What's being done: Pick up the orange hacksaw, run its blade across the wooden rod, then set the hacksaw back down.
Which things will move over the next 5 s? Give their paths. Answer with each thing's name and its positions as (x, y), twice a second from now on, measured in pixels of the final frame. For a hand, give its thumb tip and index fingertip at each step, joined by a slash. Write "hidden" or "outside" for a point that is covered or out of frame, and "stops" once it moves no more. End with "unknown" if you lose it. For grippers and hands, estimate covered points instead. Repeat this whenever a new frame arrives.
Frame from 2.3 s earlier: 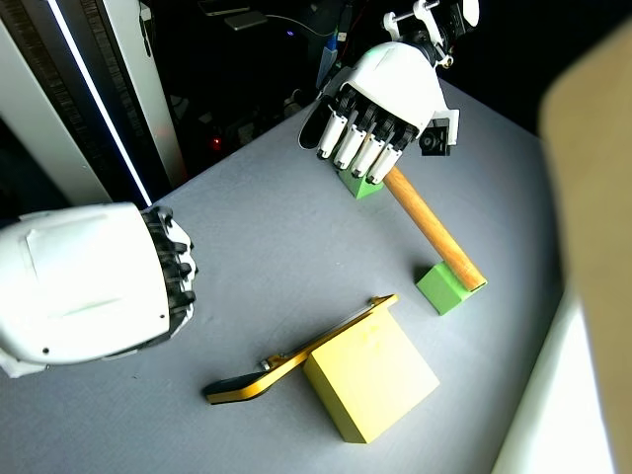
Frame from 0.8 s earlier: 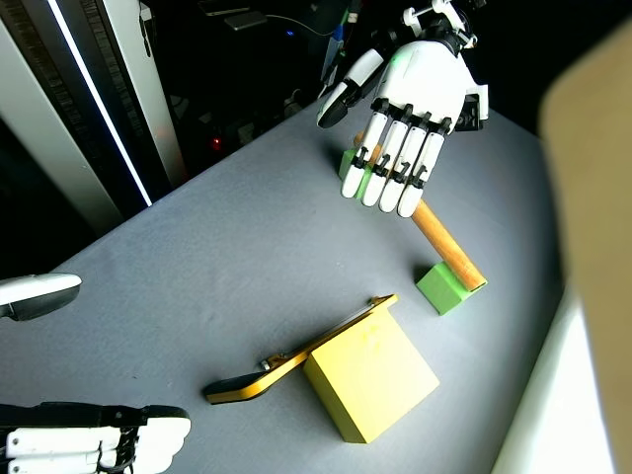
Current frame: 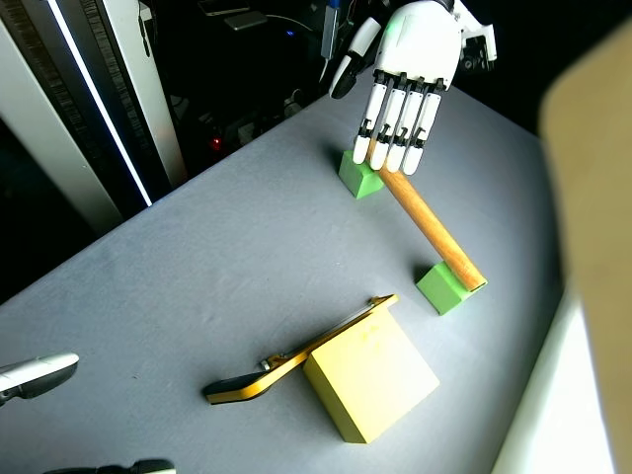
orange hacksaw: (297, 352) (297, 352) (297, 352) (297, 352) (297, 352) (297, 352) (297, 352) (297, 352) (297, 352) (290, 331) (280, 306)
left robot hand: (77, 360)/(173, 467) (128, 374)/(220, 470) (166, 351)/(259, 433) (196, 356)/(284, 452) (229, 344)/(307, 432) (249, 342)/(324, 418) (258, 337)/(331, 403) (258, 338)/(331, 399) (262, 340)/(332, 399) (261, 334)/(312, 368) (260, 326)/(286, 330)
right robot hand: (334, 96)/(358, 161) (339, 95)/(362, 158) (335, 80)/(364, 143) (338, 90)/(370, 152) (336, 99)/(369, 161) (339, 102)/(369, 163) stops

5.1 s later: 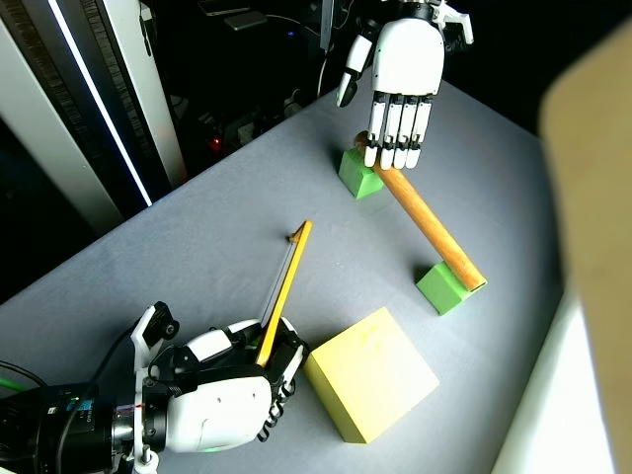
orange hacksaw: (278, 301) (270, 298) (283, 307) (339, 271) (377, 253) (402, 244) (416, 247) (426, 234) (445, 214) (454, 208) (428, 215)
left robot hand: (260, 325)/(281, 322) (252, 323)/(274, 320) (263, 329)/(284, 329) (312, 289)/(334, 292) (346, 270)/(372, 274) (373, 257)/(400, 261) (388, 259)/(413, 262) (396, 248)/(420, 251) (413, 231)/(435, 236) (422, 220)/(443, 226) (396, 229)/(418, 234)

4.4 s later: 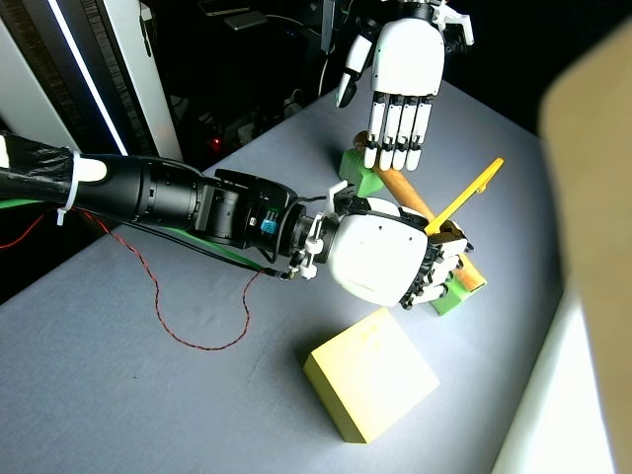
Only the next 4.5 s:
orange hacksaw: (459, 206) (433, 214) (407, 221) (380, 239) (337, 256) (280, 280) (251, 278) (241, 273) (234, 268) (228, 265)
left robot hand: (427, 218)/(448, 224) (401, 227)/(423, 233) (376, 236)/(398, 241) (347, 256)/(370, 260) (302, 266)/(326, 275) (252, 284)/(270, 294) (225, 283)/(241, 293) (216, 263)/(237, 314) (210, 240)/(238, 341) (205, 221)/(238, 363)
right robot hand: (340, 107)/(368, 166) (341, 107)/(368, 166) (342, 108)/(368, 167) (339, 108)/(368, 167) (340, 108)/(368, 167) (332, 110)/(356, 172) (321, 107)/(335, 169) (306, 100)/(310, 159) (289, 93)/(284, 148) (275, 87)/(263, 139)

